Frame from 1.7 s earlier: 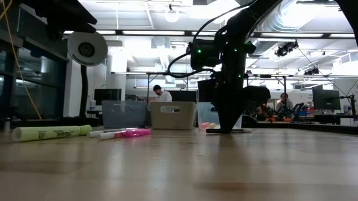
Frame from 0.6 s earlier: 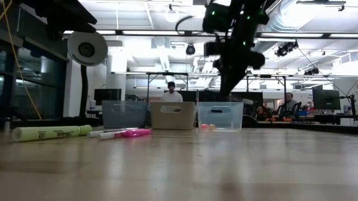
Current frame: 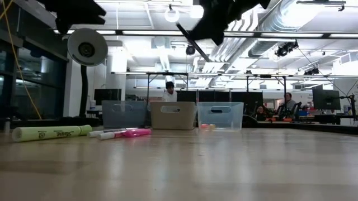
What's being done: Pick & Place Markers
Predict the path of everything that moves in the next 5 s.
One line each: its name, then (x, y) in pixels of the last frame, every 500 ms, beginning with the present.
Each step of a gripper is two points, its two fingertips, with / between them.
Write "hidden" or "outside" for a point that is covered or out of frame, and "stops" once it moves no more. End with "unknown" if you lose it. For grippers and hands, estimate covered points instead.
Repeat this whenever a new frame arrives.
black and grey marker: (194, 42) (185, 27) (178, 14) (177, 11) (176, 10) (175, 8) (172, 7) (172, 7) (173, 8) (172, 9) (171, 16)
robot's left gripper: (106, 21)/(107, 13) (126, 16)/(127, 9) (145, 21)/(146, 13) (164, 27)/(166, 13) (174, 24)/(176, 10) (175, 20)/(178, 6) (176, 17)/(178, 2) (177, 12)/(177, 6) (177, 11)/(177, 8) (177, 12)/(177, 9) (176, 16)/(177, 13)
robot's right gripper: (189, 39)/(189, 40) (173, 5)/(174, 7) (173, 4)/(173, 6) (172, 1)/(173, 3) (172, 0)/(172, 2) outside/(172, 1) outside outside outside outside/(170, 1) outside/(181, 1)

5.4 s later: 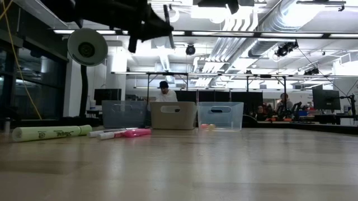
black and grey marker: (169, 27) (151, 60) (141, 74) (131, 86) (124, 97) (123, 101) (123, 101) (124, 114) (125, 124) stops
robot's left gripper: (172, 33)/(173, 30) (152, 66)/(154, 65) (136, 71)/(139, 70) (128, 81)/(131, 80) (126, 102)/(128, 102) (123, 104)/(126, 104) (124, 104)/(126, 104) (123, 105)/(127, 105) (127, 102)/(133, 101) (128, 78)/(132, 77) (101, 58)/(105, 57)
robot's right gripper: outside/(197, 5) (195, 4)/(199, 11) (195, 6)/(199, 13) (195, 6)/(199, 13) (195, 5)/(199, 12) (197, 9)/(201, 16) (197, 9)/(201, 16) (197, 10)/(201, 17) (197, 10)/(201, 17) (200, 14)/(204, 22) (201, 17)/(204, 25)

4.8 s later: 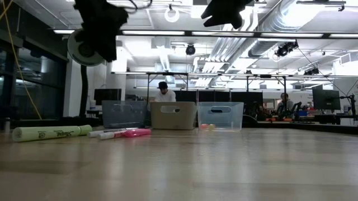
robot's left gripper: (112, 62)/(116, 61) (69, 62)/(69, 59) outside outside outside outside outside outside (31, 127)/(26, 129) (115, 94)/(114, 95) (179, 49)/(180, 48)
robot's right gripper: (201, 17)/(204, 24) (201, 16)/(203, 23) (202, 15)/(203, 22) (202, 14)/(203, 22) (203, 14)/(203, 22) (204, 16)/(204, 24) (205, 16)/(205, 24) (205, 16)/(205, 24) (214, 23)/(213, 31) (209, 39)/(209, 47) (204, 32)/(203, 41)

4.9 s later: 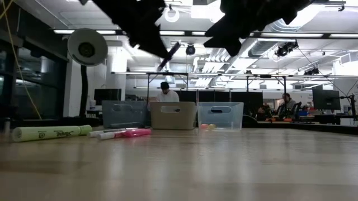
purple marker: (169, 56) (182, 32) (194, 11) (197, 6) (197, 5) (197, 5) (197, 4) (197, 5) (199, 16) (205, 40) (214, 65)
robot's left gripper: (170, 58)/(171, 58) (194, 25)/(195, 23) (196, 19)/(197, 17) (198, 13)/(200, 11) (199, 13)/(200, 10) (199, 11)/(200, 9) (199, 11)/(200, 9) (197, 15)/(201, 8) (189, 15)/(192, 7) (150, 20)/(152, 10) (121, 35)/(124, 25)
robot's right gripper: (205, 36)/(204, 45) (197, 11)/(195, 22) (196, 7)/(195, 18) (202, 1)/(200, 11) outside/(197, 3) outside/(191, 2) outside outside (192, 5)/(192, 7) (197, 31)/(197, 33) (209, 59)/(211, 61)

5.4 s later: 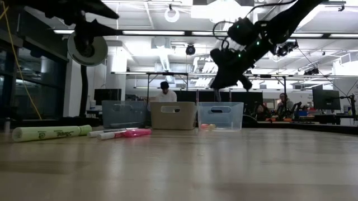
purple marker: (216, 91) (220, 102) (220, 105) (223, 114) (225, 123) (225, 126) stops
robot's left gripper: (119, 33)/(119, 19) (106, 30)/(105, 16) (102, 26)/(99, 11) (101, 25)/(97, 10) (99, 26)/(95, 11) (98, 28)/(94, 13) (98, 28)/(94, 13) (103, 57)/(102, 45) (130, 91)/(138, 82) (146, 102)/(159, 100) (146, 121)/(161, 120)
robot's right gripper: (211, 86)/(212, 88) (215, 101)/(217, 103) (216, 104)/(219, 105) (218, 106)/(223, 109) (215, 101)/(220, 104) (201, 66)/(204, 69) (195, 54)/(197, 58) (204, 51)/(208, 57) (235, 48)/(239, 53) (248, 32)/(251, 38) (254, 29)/(257, 36)

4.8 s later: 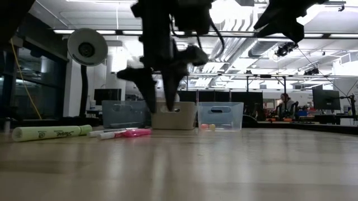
pink highlighter: (138, 133) (138, 133) (138, 133) (138, 133) (140, 133) (146, 133) (148, 133) (149, 133) (149, 133) (166, 126) (182, 119)
robot's left gripper: (152, 115)/(166, 113) (144, 121)/(159, 121) (140, 121)/(155, 121) (142, 120)/(157, 121) (142, 125)/(155, 126) (146, 129)/(160, 130) (147, 130)/(162, 130) (144, 136)/(155, 137) (133, 143)/(142, 146) (137, 146)/(140, 148) (167, 132)/(170, 133)
robot's right gripper: (254, 29)/(256, 35) (256, 30)/(258, 37) (257, 30)/(258, 36) (257, 30)/(258, 36) (257, 30)/(258, 37) (259, 32)/(260, 38) (267, 41)/(269, 47) (277, 38)/(277, 44) (287, 39)/(286, 45) (287, 40)/(286, 46) (291, 58)/(289, 63)

